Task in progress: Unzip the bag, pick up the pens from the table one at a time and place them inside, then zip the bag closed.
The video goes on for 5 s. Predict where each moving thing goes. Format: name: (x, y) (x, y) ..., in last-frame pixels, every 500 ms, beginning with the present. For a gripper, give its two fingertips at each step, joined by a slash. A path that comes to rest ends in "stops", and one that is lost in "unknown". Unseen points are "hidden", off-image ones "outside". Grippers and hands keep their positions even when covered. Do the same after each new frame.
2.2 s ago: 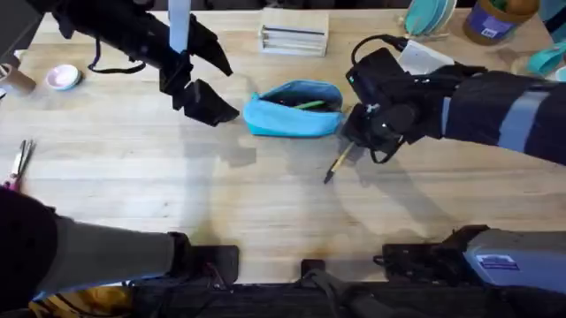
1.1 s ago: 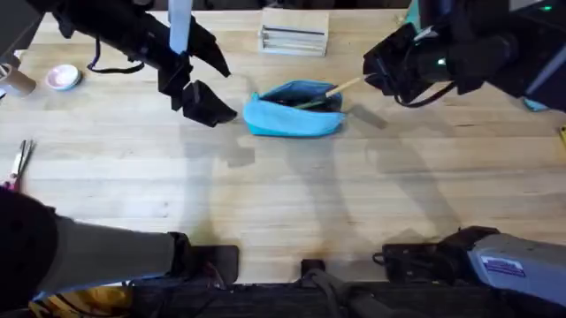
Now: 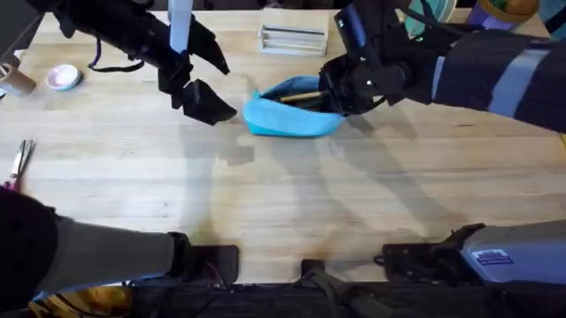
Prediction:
yellow pen with black grip: (296, 97) (287, 103) stops
robot's left gripper: (231, 70)/(239, 108) (231, 70)/(239, 108) (231, 70)/(239, 108) (231, 70)/(239, 108) (231, 70)/(239, 108) (230, 71)/(238, 109) (215, 64)/(226, 101) (213, 69)/(220, 103) (217, 72)/(220, 105) (217, 70)/(221, 103) (220, 72)/(224, 103)
robot's right gripper: (326, 92)/(326, 92) (315, 99)/(315, 100) (303, 91)/(309, 106) (295, 75)/(311, 112) (295, 55)/(315, 94) (289, 50)/(327, 64) (289, 93)/(324, 83) (274, 63)/(310, 49) (240, 70)/(273, 53) (243, 79)/(273, 63) (244, 91)/(274, 77)

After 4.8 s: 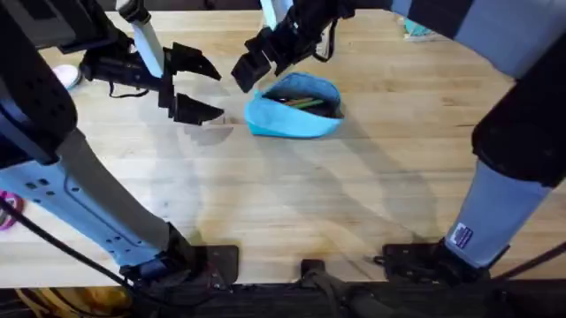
robot's left gripper: (220, 75)/(224, 106) (220, 72)/(224, 102) (220, 72)/(224, 102) (220, 73)/(224, 104) (220, 74)/(224, 104) (220, 75)/(224, 104) (239, 84)/(239, 112) (258, 87)/(257, 114) (259, 94)/(259, 96) (259, 95)/(259, 95) (265, 93)/(265, 93)
robot's right gripper: (244, 86)/(274, 71) (242, 96)/(271, 82) (242, 100)/(262, 92) (243, 100)/(252, 96) (248, 99)/(248, 99) (249, 87)/(250, 87) (250, 81)/(250, 81) (250, 81)/(250, 81) (251, 81)/(251, 81) (264, 81)/(265, 81) (305, 74)/(305, 74)

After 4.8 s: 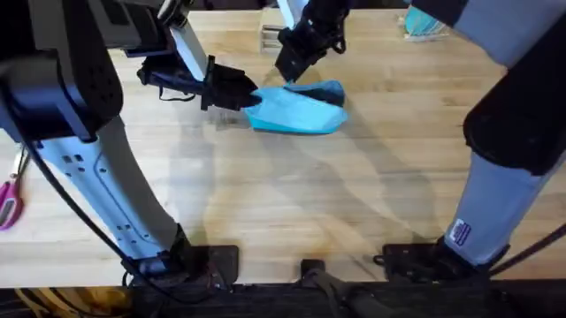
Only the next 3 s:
robot's left gripper: (261, 94)/(261, 94) (264, 93)/(264, 93) (264, 93)/(264, 93) (264, 95)/(264, 95) (261, 95)/(261, 95) (261, 87)/(261, 103) (246, 73)/(245, 100)
robot's right gripper: (292, 76)/(292, 76) (341, 73)/(341, 73) (363, 76)/(363, 76) (360, 105)/(360, 105) (359, 73)/(381, 72) (374, 49)/(420, 43) (396, 39)/(449, 29)

